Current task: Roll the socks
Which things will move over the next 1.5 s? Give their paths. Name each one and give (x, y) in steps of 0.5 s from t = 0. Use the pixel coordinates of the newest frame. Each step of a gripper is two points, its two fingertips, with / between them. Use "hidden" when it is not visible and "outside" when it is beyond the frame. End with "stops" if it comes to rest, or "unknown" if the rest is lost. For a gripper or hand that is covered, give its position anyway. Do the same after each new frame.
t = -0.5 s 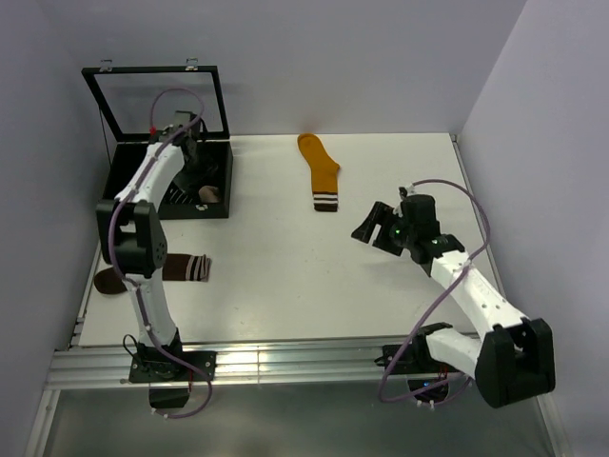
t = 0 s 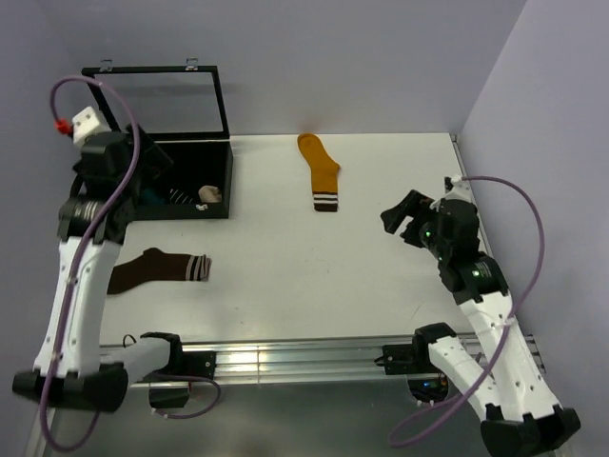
robot's left gripper: (127, 178)/(159, 154) (47, 216)/(85, 185) (8, 232)/(47, 195) (7, 237)/(45, 199)
robot's right gripper: (384, 214)/(410, 225) (438, 202)/(472, 217) (453, 204)/(490, 221) (456, 206)/(493, 222)

